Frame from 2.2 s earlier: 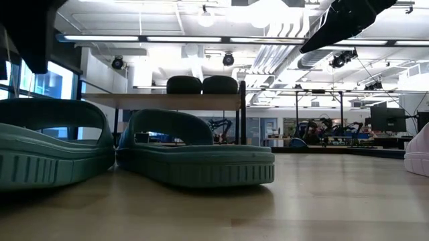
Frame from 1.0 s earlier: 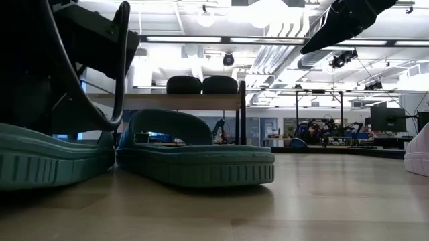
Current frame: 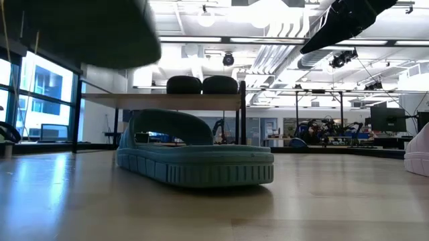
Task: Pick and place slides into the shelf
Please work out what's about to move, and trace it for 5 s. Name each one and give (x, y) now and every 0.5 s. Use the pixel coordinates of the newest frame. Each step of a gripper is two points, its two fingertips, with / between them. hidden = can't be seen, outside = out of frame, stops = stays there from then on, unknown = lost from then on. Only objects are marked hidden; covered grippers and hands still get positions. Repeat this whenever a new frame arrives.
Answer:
green slide sandal: (84, 30) (112, 25) (79, 62) (74, 93) (97, 113) (98, 119) (93, 121) stops
robot's left gripper: outside outside (77, 78)/(77, 78) (108, 100)/(108, 100) (113, 114)/(113, 114) (117, 115)/(117, 115) (109, 118)/(109, 118) stops
robot's right gripper: (300, 51)/(299, 52) (300, 51)/(299, 52) (298, 47)/(297, 49) (295, 41)/(294, 44) (295, 41)/(293, 43) (295, 40)/(293, 42) (279, 66)/(281, 68) (259, 96)/(261, 101) (241, 110)/(244, 114) (241, 110)/(242, 111) (241, 110)/(241, 110)

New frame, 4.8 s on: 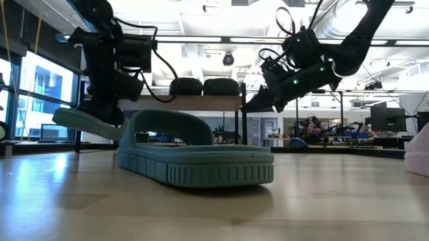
green slide sandal: (93, 121) (92, 122) (88, 134) (86, 142) stops
robot's left gripper: (109, 117)/(109, 117) (109, 118)/(108, 119) (109, 118)/(104, 126) (106, 100)/(100, 105) (92, 89)/(80, 89) (64, 135)/(61, 136) (82, 154)/(82, 154) (102, 152)/(102, 152) (87, 113)/(87, 113) (53, 132)/(53, 132) (62, 146)/(62, 146)

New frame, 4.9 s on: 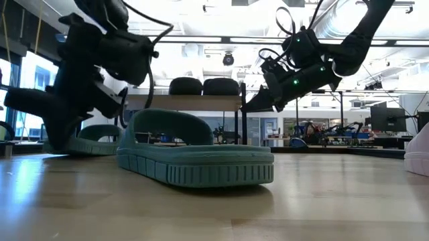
green slide sandal: (86, 142) (99, 142) (106, 142) stops
green slide sandal: (192, 151) (192, 151) (192, 151) (192, 151) (192, 151) (192, 151) (192, 151) (192, 151) (192, 151) (189, 151) (176, 150)
robot's left gripper: (57, 144)/(57, 144) (81, 147)/(81, 147) (87, 147)/(87, 147) (92, 144)/(92, 144) (86, 145)/(86, 145) (87, 141)/(84, 143) (127, 96)/(125, 95) (163, 42)/(163, 36) outside (184, 94)/(185, 101) (168, 97)/(167, 105)

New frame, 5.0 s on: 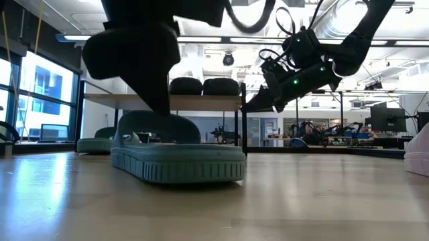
green slide sandal: (176, 150) (156, 147) (130, 144) (136, 147) (137, 146) (138, 144) (142, 144) (137, 143) (131, 143) (128, 144) (127, 144)
robot's left gripper: (168, 97)/(167, 105) (159, 116)/(158, 126) (151, 107)/(151, 108) (123, 105)/(123, 106) (127, 124)/(127, 124) (139, 127)/(139, 127) (148, 130)/(148, 130) (137, 128)/(137, 128) (132, 129)/(131, 131) (130, 122)/(123, 130) (137, 109)/(129, 116)

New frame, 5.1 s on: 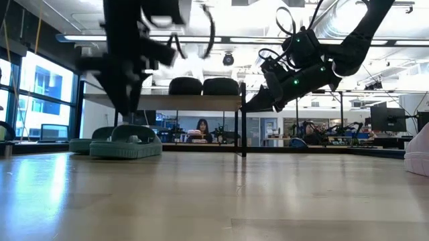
green slide sandal: (127, 144) (127, 144) (127, 144) (132, 144) (139, 143) (143, 143) stops
robot's left gripper: (134, 106)/(126, 111) (107, 100)/(101, 98) (108, 141)/(107, 141) (119, 152)/(118, 152) (128, 149)/(128, 149) (129, 149)/(129, 149) (127, 153)/(127, 153) (177, 99)/(168, 94) outside (190, 20)/(183, 14) (164, 35)/(158, 35)
robot's right gripper: (241, 110)/(241, 110) (241, 110)/(241, 110) (240, 109)/(240, 109) (240, 109)/(240, 109) (240, 109)/(240, 109) (240, 109)/(240, 109) (240, 109)/(240, 109) (240, 109)/(240, 109) (240, 109)/(241, 109) (239, 106)/(240, 108) (245, 115)/(247, 117)

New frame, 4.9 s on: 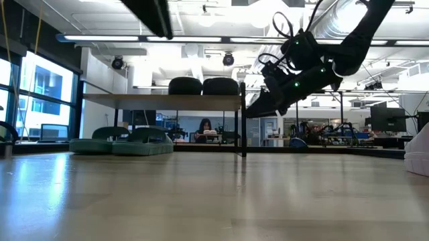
pink slide sandal: (419, 153) (419, 153) (419, 153) (419, 153) (419, 153) (419, 153) (419, 153) (419, 153) (419, 153) (411, 150) (398, 146)
robot's left gripper: (173, 31)/(167, 30) (152, 12)/(151, 9) (127, 27)/(125, 22) stops
robot's right gripper: (243, 114)/(245, 116) (265, 105)/(265, 107) (311, 20)/(306, 27) outside outside outside outside outside outside outside (361, 112)/(361, 112)

